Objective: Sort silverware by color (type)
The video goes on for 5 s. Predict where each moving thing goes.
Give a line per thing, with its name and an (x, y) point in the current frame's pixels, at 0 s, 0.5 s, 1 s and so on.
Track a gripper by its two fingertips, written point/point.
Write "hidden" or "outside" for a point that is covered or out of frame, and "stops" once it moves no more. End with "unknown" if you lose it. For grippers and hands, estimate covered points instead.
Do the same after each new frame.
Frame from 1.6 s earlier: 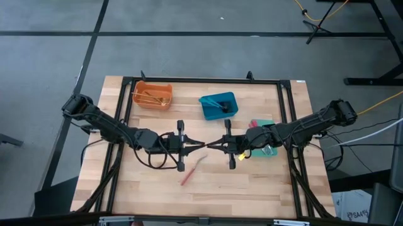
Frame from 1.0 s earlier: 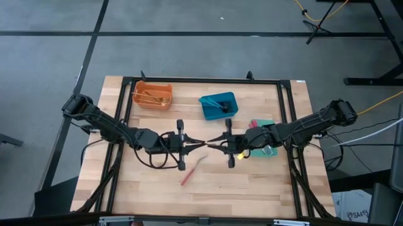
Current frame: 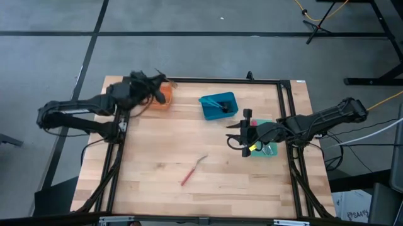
gold fork: (166, 78) (162, 85) (158, 92) (154, 99) (152, 99) stops
robot's left gripper: (165, 75)/(165, 75) (154, 80)/(155, 80) (153, 86)/(153, 86) (150, 88)/(151, 88) (144, 93)/(145, 93) (143, 93)/(145, 92) (145, 95)/(147, 93) (156, 92)/(159, 92) (171, 108)/(172, 110) (175, 122)/(176, 125) (180, 130)/(181, 133)
robot's right gripper: (227, 134)/(227, 127) (225, 137)/(225, 130) (224, 138)/(224, 132) (224, 139)/(223, 133) (224, 139)/(223, 133) (224, 139)/(224, 133) (224, 139)/(224, 133) (222, 145)/(221, 139) (209, 159)/(207, 153) (200, 171)/(198, 165) (196, 170)/(194, 165)

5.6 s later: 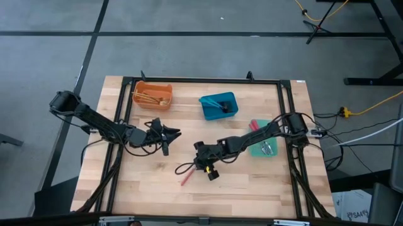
pink-handled utensil: (193, 170) (193, 170) (195, 169) (197, 168) (200, 165) (204, 160) (220, 143) (252, 116) (258, 119) (257, 123) (256, 126)
robot's left gripper: (181, 131)/(182, 133) (180, 130)/(182, 133) (180, 130)/(182, 133) (180, 130)/(181, 133) (180, 130)/(182, 133) (181, 128)/(182, 131) (169, 113)/(169, 117) (160, 112)/(161, 116) (157, 115)/(157, 119) (155, 115)/(156, 118) (157, 118)/(158, 121)
robot's right gripper: (197, 169)/(195, 164) (197, 169)/(195, 165) (197, 169)/(195, 165) (199, 168)/(197, 164) (198, 167)/(198, 166) (203, 163)/(203, 163) (218, 144)/(218, 144) (253, 115)/(253, 115) (257, 120)/(257, 120) (256, 126)/(256, 125) (256, 126)/(256, 126)

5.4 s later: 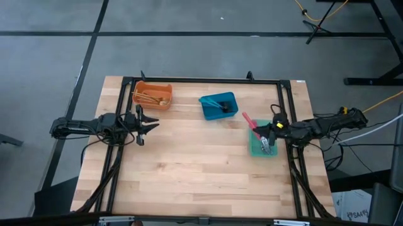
pink-handled utensil: (256, 129) (256, 132) (258, 133) (259, 136) stops
robot's right gripper: (254, 129)/(254, 129) (257, 132)/(257, 132) (260, 131)/(260, 131) (260, 133)/(262, 132) (260, 134)/(262, 132) (262, 130)/(262, 129) (269, 122)/(269, 121) (284, 113)/(284, 113) (270, 127)/(270, 127) (257, 131)/(257, 131) (259, 129)/(259, 129)

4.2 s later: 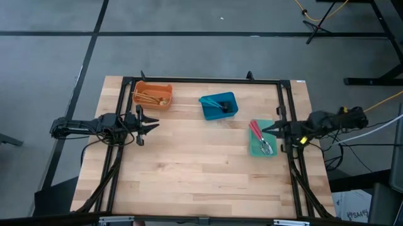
robot's right gripper: (262, 132)/(262, 132) (258, 129)/(258, 129) (257, 128)/(257, 128) (253, 128)/(253, 127) (253, 126)/(253, 126) (253, 124)/(253, 124) (253, 129)/(253, 129) stops

